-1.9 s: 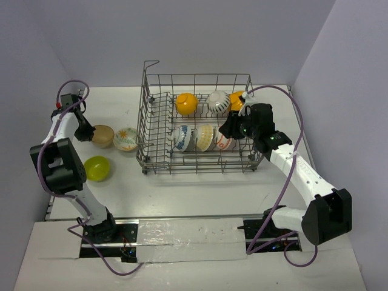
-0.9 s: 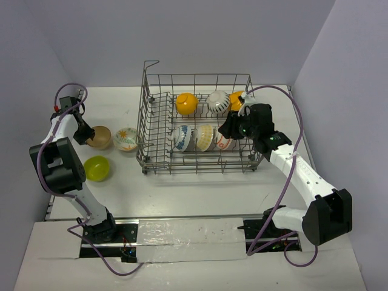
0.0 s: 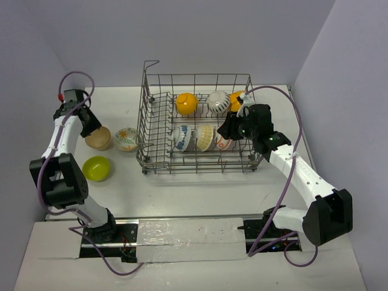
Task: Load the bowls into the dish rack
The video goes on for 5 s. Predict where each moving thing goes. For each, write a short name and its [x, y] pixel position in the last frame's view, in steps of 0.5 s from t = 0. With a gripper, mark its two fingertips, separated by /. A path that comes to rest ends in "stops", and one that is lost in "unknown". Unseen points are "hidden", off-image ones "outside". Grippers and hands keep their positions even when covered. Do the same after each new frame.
white bowl with orange flowers and green leaves: [127, 139] [127, 139] [127, 139] [127, 140] [127, 141] [125, 142] [117, 128] [105, 99] [128, 78] [176, 101] [193, 115]
robot's left gripper: [91, 134]/[98, 129] [110, 141]/[118, 137] [114, 149]/[122, 146] [116, 151]/[122, 149] [119, 146]/[121, 145] [114, 146]/[115, 145] [106, 138]/[106, 138] [84, 104]/[85, 103] [114, 80]/[115, 80] [174, 101]/[175, 101] [183, 113]/[184, 113]
robot's right gripper: [217, 130]/[225, 129] [217, 130]/[225, 129] [218, 130]/[225, 129] [218, 130]/[226, 129] [218, 131]/[226, 129] [217, 131]/[225, 130] [217, 131]/[225, 130] [217, 131]/[225, 130] [219, 127]/[227, 126] [226, 123]/[236, 120] [199, 133]/[209, 124]

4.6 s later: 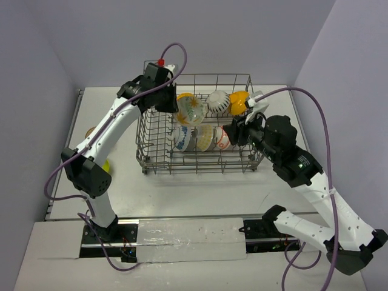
robot's left gripper: [177, 109]/[178, 109] [185, 114]/[186, 114] [185, 119]/[186, 119] [185, 120]/[186, 120] [186, 120]/[186, 120] [186, 121]/[187, 121] [188, 121]/[189, 121] [188, 119]/[189, 119] [187, 114]/[191, 115] [182, 110]/[189, 110] [167, 103]/[175, 103]
robot's right gripper: [223, 125]/[233, 121] [195, 134]/[204, 125] [186, 136]/[194, 128] [185, 137]/[192, 130] [188, 138]/[192, 133] [187, 137]/[189, 135] [187, 137]/[189, 135] [186, 135]/[188, 133] [186, 133]/[187, 133] [188, 136]/[189, 135] [195, 136]/[196, 136]

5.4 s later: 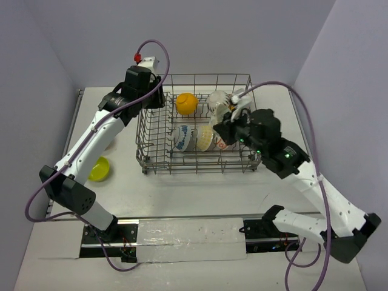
white bowl with orange flowers and green leaves: [220, 118] [229, 121] [237, 123] [241, 122] [246, 121] [246, 122] [246, 122] [245, 120] [241, 120] [241, 124] [242, 126]
robot's right gripper: [214, 126]/[215, 125] [224, 124]/[225, 124] [243, 117]/[243, 117] [249, 113]/[250, 113] [250, 115]/[251, 115] [250, 116]/[250, 116] [249, 116]/[249, 117] [247, 114]/[247, 115] [241, 116]/[241, 116] [242, 118]/[242, 118] [243, 122]/[244, 122]

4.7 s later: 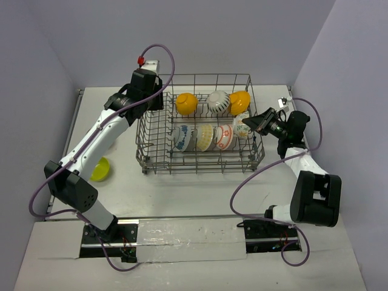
white bowl with orange flowers and green leaves: [242, 125] [243, 126] [245, 129] [246, 132] [246, 134] [245, 136] stops
robot's left gripper: [153, 101]/[162, 101] [154, 101]/[162, 101] [154, 102]/[163, 102] [156, 103]/[164, 103] [157, 104]/[165, 104] [157, 104]/[165, 104] [157, 104]/[165, 104] [150, 102]/[158, 103] [139, 97]/[152, 97] [126, 113]/[140, 112] [128, 119]/[141, 118]
robot's right gripper: [243, 120]/[243, 120] [244, 122]/[244, 122] [248, 124]/[250, 126] [249, 124]/[253, 128] [251, 123]/[258, 129] [252, 124]/[260, 130] [253, 123]/[261, 130] [248, 110]/[256, 111] [209, 138]/[218, 134] [212, 136]/[223, 132] [214, 132]/[226, 130]

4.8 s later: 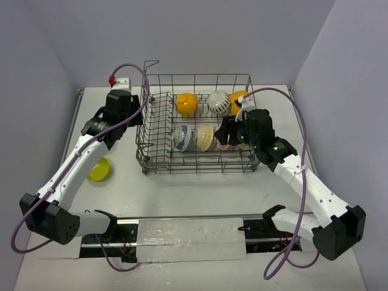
white bowl with orange flowers and green leaves: [244, 137] [244, 137] [243, 137] [214, 145] [205, 147] [209, 141] [214, 133] [216, 128] [218, 124] [225, 121] [235, 128]
gray wire dish rack: [199, 124] [199, 124] [197, 124] [169, 126] [161, 126] [164, 124] [168, 120] [170, 118] [172, 116] [178, 116] [187, 121]
lime green bowl: [96, 169] [96, 169] [96, 169] [83, 172] [76, 174] stops
orange bowl: [187, 104] [187, 104] [186, 104] [164, 105] [157, 105] [158, 103] [158, 100] [159, 99] [159, 97] [164, 98] [173, 103]
white bowl with dark stripes: [218, 102] [218, 102] [217, 102] [195, 107] [189, 108] [190, 104] [190, 98] [190, 95] [190, 93] [194, 92] [204, 97]
orange bowl: [239, 102] [239, 102] [239, 102] [217, 110] [210, 111] [211, 106] [211, 99] [211, 95] [210, 92] [214, 90] [224, 95]
blue and white bowl: [182, 138] [182, 138] [182, 138] [152, 139] [144, 139] [148, 137] [154, 134] [156, 133] [159, 131] [166, 131] [175, 136]
yellow patterned bowl: [206, 138] [206, 138] [205, 138] [174, 141] [165, 142] [170, 138] [176, 134] [178, 131] [181, 128] [188, 127] [197, 133]
red and white bowl: [225, 138] [225, 138] [224, 138] [193, 144] [185, 144] [189, 140] [195, 133] [198, 130] [200, 126] [207, 124] [216, 131]
robot's left gripper: [125, 116]/[139, 114] [127, 120]/[140, 118] [125, 120]/[139, 118] [91, 123]/[102, 115] [93, 116]/[101, 111] [100, 111]/[101, 111] [108, 111]/[114, 109] [107, 118]/[113, 115] [118, 120]/[119, 120] [129, 125]/[129, 124] [133, 129]/[133, 129]

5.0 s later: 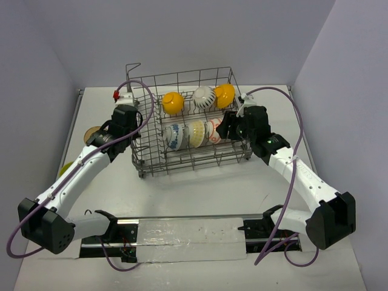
white bowl with orange flowers and green leaves: [235, 128] [235, 129] [236, 131] [239, 135] [241, 137] stops
gray wire dish rack: [187, 121] [187, 121] [188, 122] [191, 123] [194, 124] [196, 124] stops
orange bowl: [173, 103] [173, 103] [174, 104] [178, 104] [181, 105] stops
white bowl with dark stripes: [204, 97] [204, 97] [206, 99] [210, 101] [213, 102] stops
orange bowl: [224, 95] [225, 96] [226, 97] [231, 100] [234, 102] stops
yellow patterned bowl: [197, 133] [198, 134] [198, 135] [200, 137] [201, 139] stops
red and white bowl: [216, 131] [216, 131] [217, 133] [219, 136] [221, 138] stops
robot's left gripper: [133, 129]/[133, 129] [133, 130]/[133, 130] [133, 130]/[134, 130] [135, 129]/[135, 129] [136, 128]/[137, 128] [137, 134]/[142, 135] [137, 134]/[148, 138] [136, 112]/[152, 117] [80, 95]/[105, 89] [70, 126]/[89, 116] [69, 137]/[85, 126]
robot's right gripper: [217, 128]/[229, 128] [218, 128]/[230, 128] [219, 128]/[231, 128] [219, 128]/[231, 128] [219, 128]/[232, 128] [219, 128]/[231, 128] [219, 128]/[231, 129] [219, 128]/[231, 128] [226, 117]/[239, 117] [217, 110]/[230, 108] [215, 115]/[228, 113]

